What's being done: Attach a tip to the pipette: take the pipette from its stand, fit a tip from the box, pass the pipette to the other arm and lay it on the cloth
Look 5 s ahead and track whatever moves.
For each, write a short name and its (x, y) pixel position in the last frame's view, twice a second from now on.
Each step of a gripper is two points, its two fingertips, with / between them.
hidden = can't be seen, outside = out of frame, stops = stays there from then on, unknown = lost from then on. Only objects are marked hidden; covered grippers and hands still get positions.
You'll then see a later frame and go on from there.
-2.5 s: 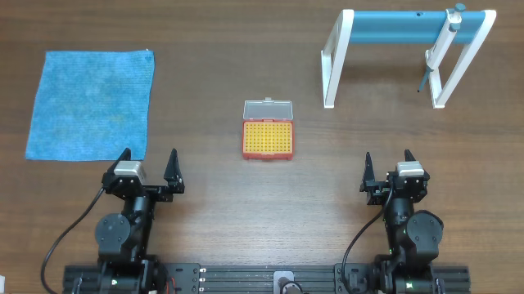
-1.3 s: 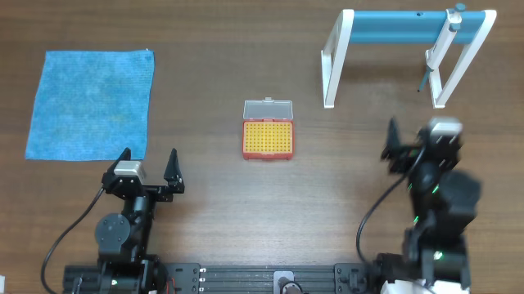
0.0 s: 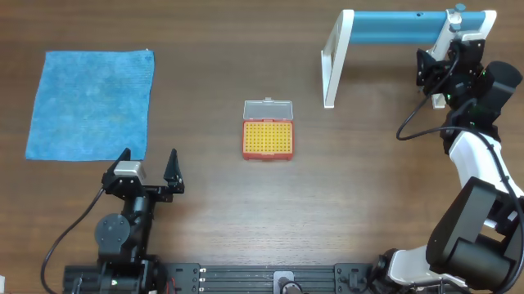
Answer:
white and blue pipette: (442, 44) (450, 39) (458, 33) (386, 59) (260, 105) (263, 105) (264, 107) (263, 108) (262, 109) (263, 108) (260, 82)
yellow pipette tip: (262, 136) (262, 136) (262, 136) (262, 136) (262, 136) (262, 136) (262, 136) (262, 136) (262, 136) (263, 135) (253, 119)
robot's right gripper: (420, 50)/(449, 48) (432, 49)/(440, 49) (435, 47)/(442, 46) (367, 34)/(373, 29) (251, 112)/(253, 107) (256, 113)/(258, 108) (256, 113)/(258, 109) (257, 115)/(258, 111) (256, 117)/(258, 112) (257, 117)/(258, 112) (250, 91)/(252, 84)

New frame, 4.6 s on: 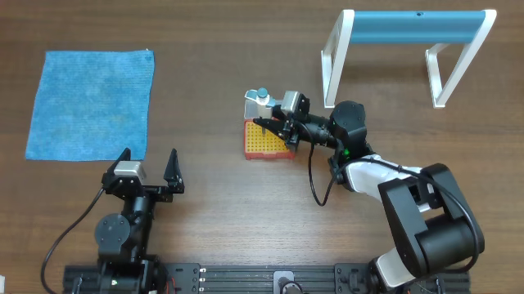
white and blue pipette: (263, 108) (259, 76) (254, 96) (247, 106) (245, 113) (235, 120) (229, 124) (224, 137) (135, 131) (106, 98) (107, 91)
yellow pipette tip: (264, 135) (250, 115) (253, 156) (252, 177) (253, 188) (246, 197) (242, 201) (241, 210) (155, 211) (97, 160) (107, 149)
robot's left gripper: (131, 149)/(173, 150) (131, 149)/(173, 150) (131, 149)/(173, 150) (172, 147)/(176, 151) (210, 104)/(219, 120) (239, 103)/(241, 120) (238, 103)/(239, 107) (230, 112)/(233, 112) (141, 102)/(148, 101) (112, 80)/(119, 80) (109, 71)/(116, 70)
robot's right gripper: (257, 116)/(258, 111) (248, 86)/(250, 80) (247, 108)/(247, 104) (240, 127)/(240, 123) (240, 129)/(240, 126) (224, 140)/(224, 137) (224, 149)/(222, 131) (299, 89)/(303, 69) (378, 92)/(426, 88) (408, 187)/(467, 191) (373, 145)/(418, 149)

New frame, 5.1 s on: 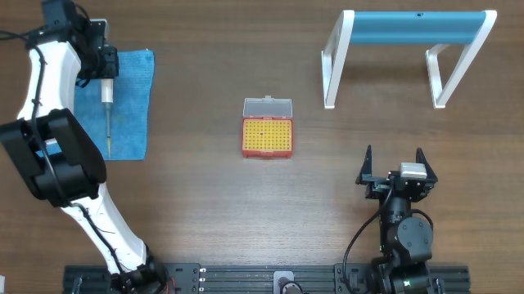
white and blue pipette: (107, 89) (113, 94) (116, 98) (116, 101) (112, 104) (107, 109) stops
yellow pipette tip: (109, 147) (117, 153) (121, 156) (122, 159) (121, 162) (117, 165) (106, 168) stops
robot's left gripper: (108, 68)/(115, 68) (117, 81)/(123, 80) (117, 82)/(123, 81) (115, 89)/(121, 88) (117, 94)/(123, 92) (105, 100)/(138, 92) (37, 29)/(86, 22) outside/(67, 64) (52, 129)/(124, 135) (104, 129)/(161, 137) (124, 143)/(169, 144)

